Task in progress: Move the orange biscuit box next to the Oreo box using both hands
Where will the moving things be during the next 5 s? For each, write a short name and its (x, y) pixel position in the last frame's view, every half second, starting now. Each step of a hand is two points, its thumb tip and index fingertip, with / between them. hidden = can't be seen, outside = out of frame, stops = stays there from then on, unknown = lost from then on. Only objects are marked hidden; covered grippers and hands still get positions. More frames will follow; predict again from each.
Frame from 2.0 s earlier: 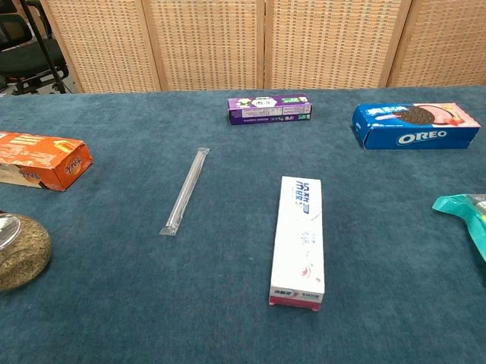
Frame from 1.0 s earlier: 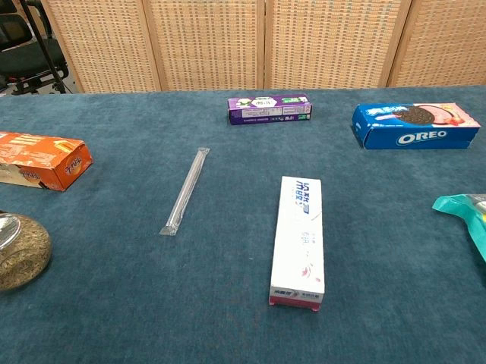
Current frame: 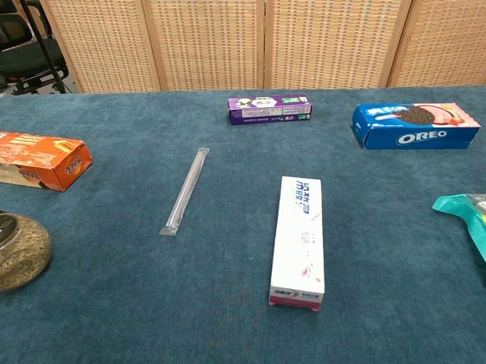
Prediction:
orange biscuit box: (36, 159) (36, 159) (36, 159) (36, 159) (36, 159) (36, 160) (37, 160) (40, 152) (61, 129) (110, 116) (162, 125)
left robot hand: outside outside (0, 155)/(10, 113) (0, 159)/(28, 115) (0, 166)/(37, 126) (0, 170)/(34, 138) (0, 168)/(33, 139) (5, 162)/(39, 132) (32, 140)/(65, 106) (83, 127)/(114, 91) (136, 138)/(162, 103)

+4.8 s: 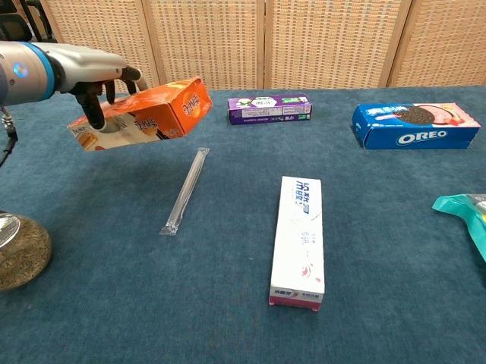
orange biscuit box: (142, 116) (191, 140) (200, 176) (199, 179) stops
left robot hand: (116, 127)/(145, 92) (165, 154)/(188, 119) (180, 178)/(194, 146) (172, 140)/(179, 104) (123, 104)/(123, 59) (56, 84)/(52, 30) outside outside outside outside outside
right robot hand: outside outside outside outside outside outside outside (484, 148)/(469, 62) (426, 169)/(387, 80) (349, 194)/(300, 114) (334, 194)/(301, 130)

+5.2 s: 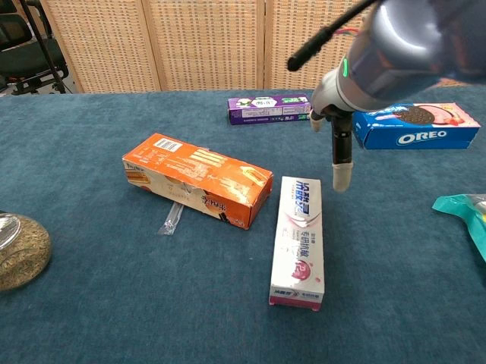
orange biscuit box: (197, 180) (197, 180) (197, 180) (197, 180) (197, 178) (199, 172) (202, 168) (202, 168) (205, 170) (215, 158) (237, 135)
straw in clear wrapper: (185, 191) (185, 191) (185, 191) (185, 191) (185, 189) (185, 186) (187, 184) (187, 184) (187, 185) (192, 180) (196, 178)
right robot hand: (340, 190)/(317, 130) (311, 196)/(296, 133) (245, 210)/(241, 143) (215, 218)/(216, 148) (191, 211)/(201, 143) (192, 203)/(203, 139) (204, 183)/(214, 125) (209, 202)/(219, 136) (222, 205)/(230, 144) (232, 187)/(241, 132) (245, 156)/(253, 105)

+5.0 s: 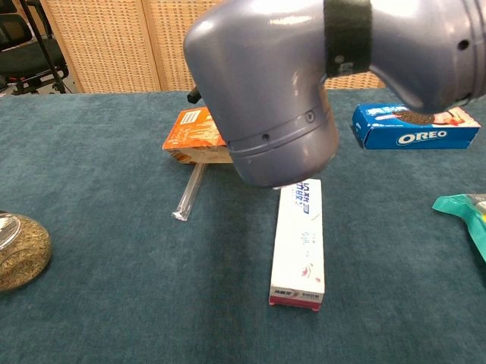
orange biscuit box: (237, 135) (255, 106) (307, 80) (339, 86) (369, 97) (412, 116) (432, 125) (438, 142) (442, 164) stops
straw in clear wrapper: (196, 178) (208, 178) stops
right robot hand: (245, 156)/(253, 105) (256, 123)/(264, 73) (312, 95)/(314, 42) (345, 102)/(343, 52) (381, 110)/(372, 61) (431, 124)/(413, 78) (466, 132)/(445, 88) (470, 138)/(447, 93) (466, 133)/(433, 81) (469, 130)/(431, 67) (475, 131)/(427, 52)

